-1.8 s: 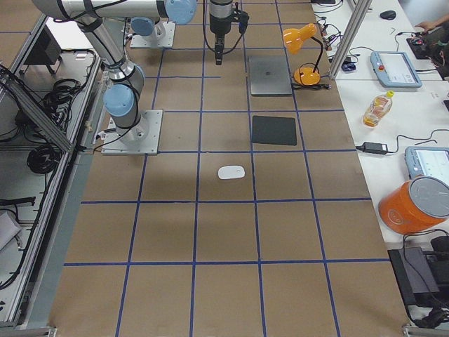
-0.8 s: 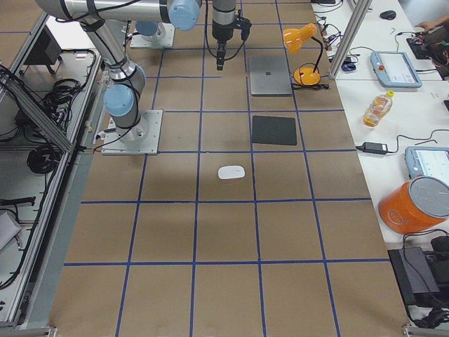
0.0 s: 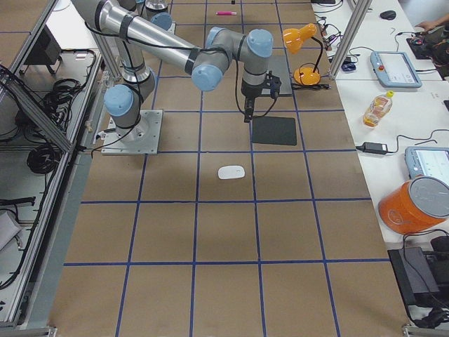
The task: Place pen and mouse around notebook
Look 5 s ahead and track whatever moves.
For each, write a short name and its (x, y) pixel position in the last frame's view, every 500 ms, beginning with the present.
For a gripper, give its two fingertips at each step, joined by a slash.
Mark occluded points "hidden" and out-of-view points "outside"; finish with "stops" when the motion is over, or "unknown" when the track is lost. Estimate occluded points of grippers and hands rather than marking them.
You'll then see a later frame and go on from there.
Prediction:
pink pen: (226, 13) (226, 13) (226, 13) (225, 12) (225, 11) (225, 12) (226, 12) (227, 12) (228, 12) (228, 24) (227, 41)
left gripper: (233, 4)/(233, 1) (231, 10)/(231, 7) (229, 16)/(229, 13) (228, 15)/(228, 12) (228, 14)/(228, 11) (228, 15)/(228, 11) (228, 15)/(228, 12) (229, 15)/(229, 12) (231, 14)/(231, 12) (230, 26)/(231, 24) (228, 41)/(230, 41)
right gripper: (247, 122)/(248, 117) (246, 147)/(247, 141) (245, 171)/(245, 163) (241, 175)/(242, 167) (238, 180)/(239, 171) (237, 181)/(237, 172) (235, 182)/(236, 172) (235, 182)/(236, 172) (235, 181)/(236, 171) (237, 180)/(238, 170) (240, 178)/(241, 168)

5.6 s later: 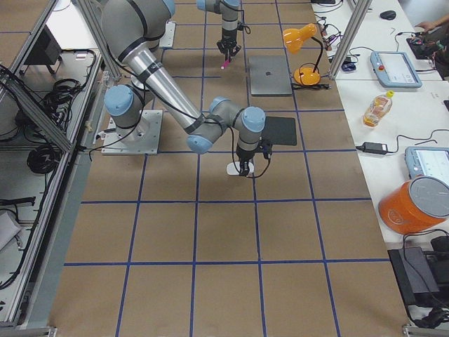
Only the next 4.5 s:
white computer mouse: (240, 168) (256, 149) (269, 133) (276, 125) stops
pink pen: (227, 62) (222, 72) hidden hidden hidden hidden (220, 77) stops
left gripper: (226, 61)/(229, 62) (221, 69)/(227, 70) (221, 64)/(234, 66) (225, 51)/(239, 56) (234, 29)/(242, 36) (239, 14)/(241, 20) outside outside outside outside
right gripper: (243, 176)/(244, 166) (259, 157)/(259, 147) (271, 139)/(271, 131) (278, 131)/(278, 122) (279, 130)/(279, 121) (279, 129)/(279, 120) (276, 124)/(276, 116) (261, 106)/(261, 100) (240, 82)/(240, 77) (232, 75)/(233, 70)

